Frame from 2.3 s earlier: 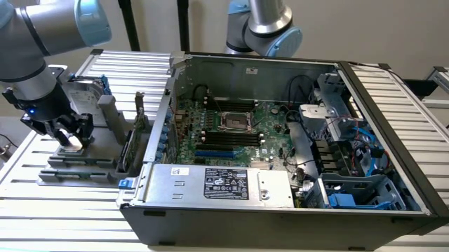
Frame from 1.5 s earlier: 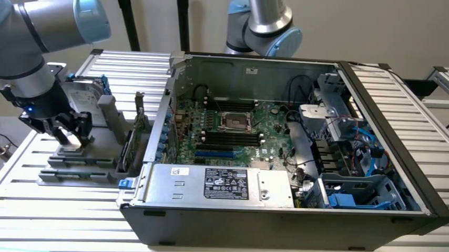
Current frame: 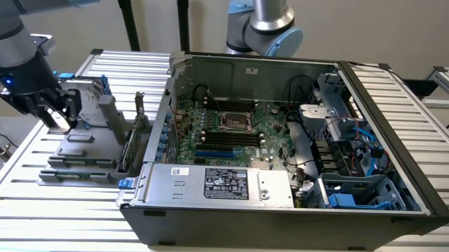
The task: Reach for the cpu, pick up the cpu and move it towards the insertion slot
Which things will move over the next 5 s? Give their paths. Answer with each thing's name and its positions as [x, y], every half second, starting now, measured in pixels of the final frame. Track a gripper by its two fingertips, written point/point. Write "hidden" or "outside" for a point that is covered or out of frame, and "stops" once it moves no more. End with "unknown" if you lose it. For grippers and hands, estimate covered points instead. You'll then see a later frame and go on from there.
square silver cpu: [60, 123] [55, 118] [55, 111] [59, 104] [66, 97] [76, 92] [86, 89] [98, 87] [110, 84] [122, 82] [134, 82]
gripper: [73, 126]/[53, 125] [69, 120]/[48, 119] [70, 113]/[48, 112] [75, 105]/[53, 104] [82, 98]/[59, 96] [92, 94]/[68, 92] [102, 91]/[79, 90] [114, 89]/[90, 87] [125, 86]/[101, 84] [136, 83]/[112, 82] [149, 82]/[124, 80]

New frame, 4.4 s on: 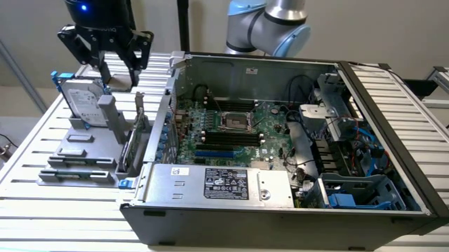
square silver cpu: [119, 83] [132, 82] [145, 81] [157, 81] [170, 80] [183, 80] [195, 80] [207, 79] [217, 77] [225, 76] [230, 75]
gripper: [134, 84]/[110, 82] [146, 82]/[122, 80] [158, 81]/[134, 80] [171, 81]/[146, 80] [183, 82]/[159, 80] [195, 82]/[171, 80] [207, 82]/[184, 80] [219, 81]/[196, 79] [229, 80]/[206, 78] [236, 78]/[214, 76] [242, 77]/[221, 75]

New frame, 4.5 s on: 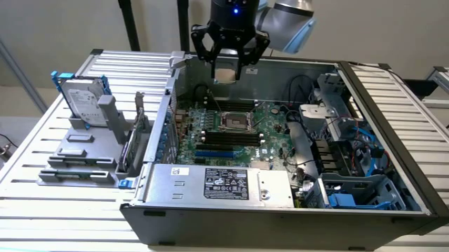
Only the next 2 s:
square silver cpu: [225, 76] [230, 75] [234, 74] [238, 74] [243, 73]
gripper: [236, 78]/[214, 76] [242, 77]/[221, 75] [247, 75]/[226, 74] [249, 76]/[228, 75] [252, 75]/[232, 73]

